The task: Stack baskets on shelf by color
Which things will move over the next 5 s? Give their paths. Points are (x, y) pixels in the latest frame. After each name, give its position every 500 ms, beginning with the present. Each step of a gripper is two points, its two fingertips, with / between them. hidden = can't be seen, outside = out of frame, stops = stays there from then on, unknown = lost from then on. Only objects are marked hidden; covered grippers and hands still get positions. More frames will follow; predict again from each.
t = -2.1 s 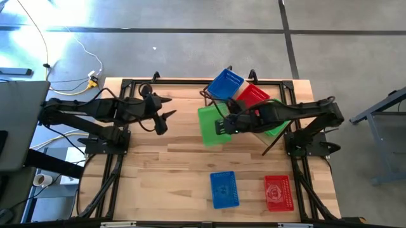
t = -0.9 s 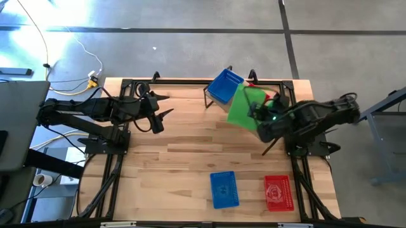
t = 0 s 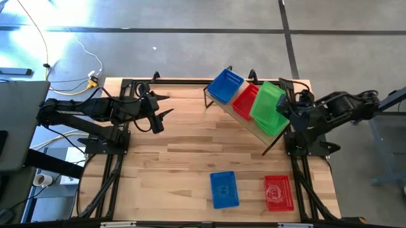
green plastic basket: (270, 104) (272, 108) (274, 110) (277, 110) (277, 110) (275, 112) (275, 113) (274, 117) stops
robot's right gripper: (277, 110)/(277, 110) (281, 111)/(281, 111) (283, 116)/(283, 116) (284, 113)/(284, 113) (285, 114)/(285, 114) (283, 114)/(287, 117) (285, 114)/(288, 117) (287, 114)/(290, 116) (282, 107)/(285, 109) (263, 125)/(266, 124) (262, 150)/(264, 147)

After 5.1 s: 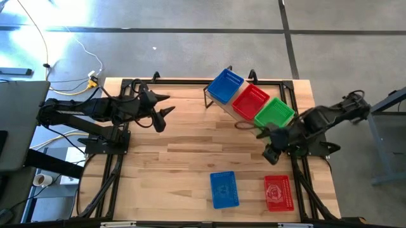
red plastic basket: (278, 193) (278, 193) (278, 193) (278, 193) (278, 193) (278, 193) (278, 193) (278, 194) (274, 192) (267, 183) (259, 175)
robot's left gripper: (170, 97)/(175, 107) (170, 98)/(175, 108) (172, 103)/(176, 112) (172, 103)/(176, 113) (183, 125)/(184, 135) (183, 146)/(184, 156) (181, 151)/(181, 161) (181, 151)/(182, 161) (181, 150)/(182, 160) (182, 146)/(183, 156) (183, 137)/(186, 147)
robot's right gripper: (263, 155)/(265, 152) (270, 174)/(273, 171) (276, 187)/(279, 183) (278, 185)/(281, 177) (277, 183)/(281, 176) (278, 183)/(280, 175) (279, 179)/(280, 172) (279, 182)/(279, 176) (280, 180)/(280, 180) (276, 180)/(276, 180) (270, 163)/(270, 163)

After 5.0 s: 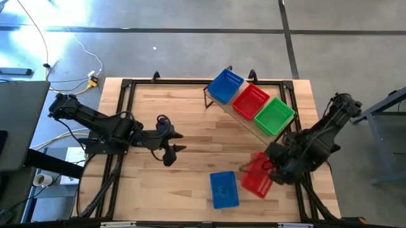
red plastic basket: (259, 175) (252, 128) (251, 101) (254, 85) (252, 86) (258, 95) (257, 98) (255, 97) (254, 97) (252, 100) (251, 103)
robot's left gripper: (183, 137)/(186, 147) (182, 114)/(187, 123) (182, 99)/(188, 106) (181, 94)/(188, 102) stops
robot's right gripper: (270, 163)/(270, 163) (262, 123)/(262, 123) (268, 84)/(268, 84) (267, 81)/(267, 81) (261, 82)/(261, 82) (270, 93)/(270, 93) (266, 94)/(266, 94) (265, 92)/(265, 92) (264, 93)/(264, 93) (263, 95)/(263, 95) (262, 94)/(265, 91)

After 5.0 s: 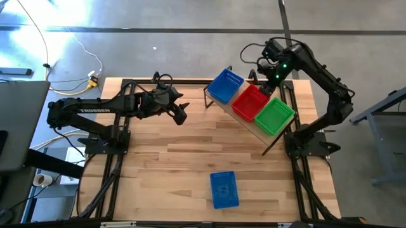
robot's left gripper: (183, 95)/(189, 103) (184, 97)/(190, 105) (186, 101)/(191, 109) (188, 113)/(192, 120) (185, 130)/(189, 137) (184, 143)/(187, 151) (202, 160)/(200, 171) (208, 170)/(202, 179) (211, 180)/(203, 187) (213, 181)/(206, 187) (215, 182)/(207, 187)
robot's right gripper: (262, 94)/(265, 91) (258, 90)/(261, 88) (250, 114)/(252, 111) (244, 128)/(245, 124) (240, 150)/(240, 143) (233, 162)/(233, 155) (227, 152)/(228, 145) (224, 145)/(228, 139) (222, 138)/(226, 133) stops

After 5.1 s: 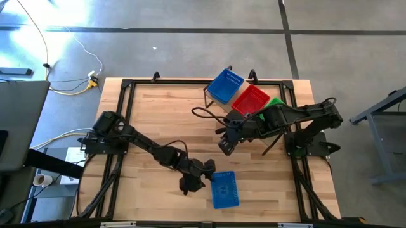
blue plastic basket: (224, 189) (224, 188) (225, 186) (224, 184) (220, 180) (217, 176) (214, 172) (212, 170) (212, 172) (212, 170) (212, 168)
robot's left gripper: (213, 182)/(205, 187) (213, 183)/(206, 187) (215, 183)/(213, 184) (211, 181)/(211, 181) (206, 177)/(206, 177) (199, 170)/(199, 170) (199, 165)/(199, 165) (198, 164)/(198, 164) (197, 165)/(197, 165) (198, 165)/(197, 165) (198, 161)/(197, 161)
robot's right gripper: (222, 138)/(226, 133) (221, 138)/(225, 134) (220, 138)/(225, 134) (221, 142)/(225, 138) (223, 150)/(225, 144) (222, 152)/(224, 144) (216, 155)/(214, 146) (211, 157)/(210, 148) (213, 155)/(212, 147) (214, 153)/(214, 153) (214, 153)/(214, 153)

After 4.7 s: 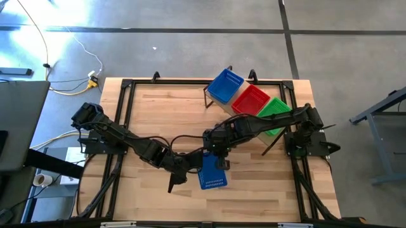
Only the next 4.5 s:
blue plastic basket: (212, 170) (212, 165) (213, 157) (212, 139) (214, 118) (219, 102) (225, 87) (227, 80) (226, 82) (226, 84)
robot's left gripper: (198, 162)/(198, 162) (199, 160)/(196, 161) (196, 157)/(191, 160) (189, 148)/(186, 152) (187, 132)/(185, 137) (187, 115)/(185, 121) (185, 104)/(184, 110) (184, 97)/(184, 103) stops
robot's right gripper: (214, 153)/(214, 153) (214, 152)/(214, 152) (221, 146)/(221, 146) (223, 128)/(223, 128) (229, 102)/(229, 102) (238, 76)/(238, 76) (244, 70)/(244, 70) (242, 74)/(242, 74) (244, 74)/(244, 74) (239, 76)/(239, 76)

